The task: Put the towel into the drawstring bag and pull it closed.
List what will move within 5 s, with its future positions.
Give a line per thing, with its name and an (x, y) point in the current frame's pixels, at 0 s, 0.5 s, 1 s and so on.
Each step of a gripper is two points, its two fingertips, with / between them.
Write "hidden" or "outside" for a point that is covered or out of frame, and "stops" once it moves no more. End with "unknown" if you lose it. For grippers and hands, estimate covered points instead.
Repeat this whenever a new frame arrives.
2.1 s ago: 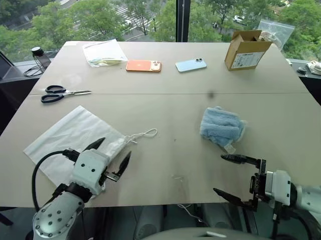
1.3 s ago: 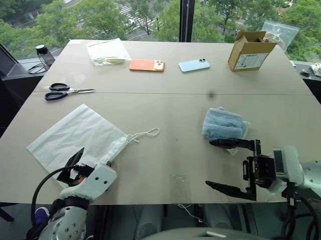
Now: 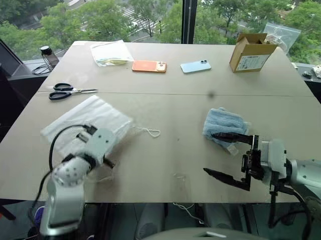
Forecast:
white drawstring bag: (88, 130) (116, 123) (139, 125) (163, 126) (163, 127) (163, 127) (165, 124) (169, 114) (172, 96) (176, 97) (177, 99)
blue towel: (225, 127) (224, 128) (224, 128) (223, 129) (221, 136) (213, 141) (189, 137) (188, 136) (180, 120) (181, 112) (183, 112)
left gripper: (110, 139)/(111, 140) (140, 127)/(141, 129) (166, 130)/(167, 131) (193, 132)/(193, 134) (192, 131)/(192, 133) (191, 130)/(191, 131) (188, 126)/(188, 127) (191, 112)/(191, 114) (196, 121)/(196, 122) (197, 121)/(197, 123) (194, 111)/(194, 112)
right gripper: (211, 135)/(203, 169) (213, 134)/(208, 158) (216, 132)/(214, 146) (219, 130)/(220, 133) (217, 136)/(218, 139) (209, 139)/(210, 142) (182, 136)/(183, 139) (183, 133)/(184, 136) (180, 118)/(180, 121) (183, 116)/(183, 119) (184, 116)/(179, 121)

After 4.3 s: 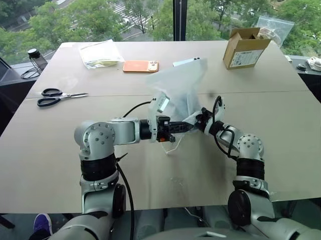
white drawstring bag: (178, 94) (173, 101) (184, 96) (186, 94) (181, 89) (175, 93) (170, 87) (165, 85) (163, 89) (162, 90) (160, 93)
blue towel: (182, 111) (181, 114) (187, 109) (183, 107) (177, 107) (178, 112) (171, 106) (167, 101) (168, 107) (168, 109) (168, 113)
left gripper: (193, 125)/(193, 127) (203, 116)/(203, 117) (180, 104)/(180, 106) (188, 89)/(188, 90) (185, 96)/(185, 97) (176, 98)/(176, 99) (178, 101)/(178, 103) (179, 104)/(179, 106) (173, 100)/(173, 102) (171, 101)/(171, 103) (156, 93)/(162, 97)
right gripper: (185, 115)/(185, 117) (181, 119)/(180, 122) (190, 111)/(178, 120) (196, 106)/(181, 119) (177, 111)/(174, 114) (185, 115)/(184, 117) (171, 109)/(171, 111) (168, 103)/(168, 105) (172, 111)/(171, 113) (173, 107)/(172, 109) (177, 104)/(176, 106)

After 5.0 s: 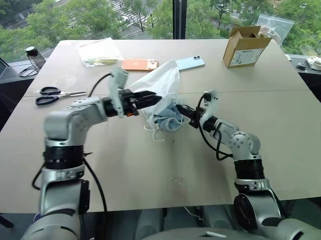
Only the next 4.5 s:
white drawstring bag: (160, 93) (162, 93) (164, 92) (179, 77) (178, 68) (178, 61) (178, 54) (196, 53) (195, 95) (196, 106)
blue towel: (168, 113) (171, 113) (172, 112) (160, 78) (163, 68) (169, 66) (174, 64) (190, 62) (191, 96) (193, 105)
left gripper: (156, 93)/(162, 97) (150, 136)/(157, 142) (165, 130)/(165, 131) (127, 83)/(127, 85) (114, 62)/(114, 63) (114, 51)/(114, 53) (113, 41)/(114, 43) (80, 29)/(82, 30) (139, 72)/(142, 75) (135, 123)/(144, 136)
right gripper: (177, 104)/(176, 106) (182, 95)/(181, 97) (185, 92)/(184, 94) (215, 28)/(213, 30) (229, 25)/(227, 28) (236, 25)/(234, 28) (242, 25)/(241, 28) (288, 22)/(287, 24) (238, 83)/(237, 85) (247, 132)/(236, 149)

